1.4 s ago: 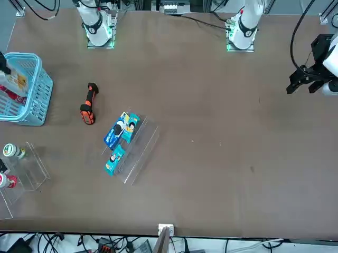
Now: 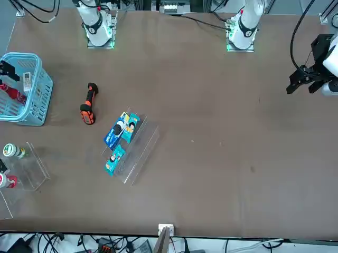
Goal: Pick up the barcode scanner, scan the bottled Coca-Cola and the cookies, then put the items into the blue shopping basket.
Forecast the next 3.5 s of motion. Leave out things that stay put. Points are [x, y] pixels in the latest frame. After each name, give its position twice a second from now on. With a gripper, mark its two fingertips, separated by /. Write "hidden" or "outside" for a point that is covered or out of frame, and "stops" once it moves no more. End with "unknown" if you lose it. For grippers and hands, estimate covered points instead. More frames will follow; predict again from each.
left gripper: [19, 80]/[1, 84] [16, 80]/[0, 81] [31, 71]/[11, 72] [42, 69]/[19, 69] [45, 86]/[23, 84] [52, 97]/[30, 95] [51, 99]/[29, 97] [51, 102]/[29, 99]

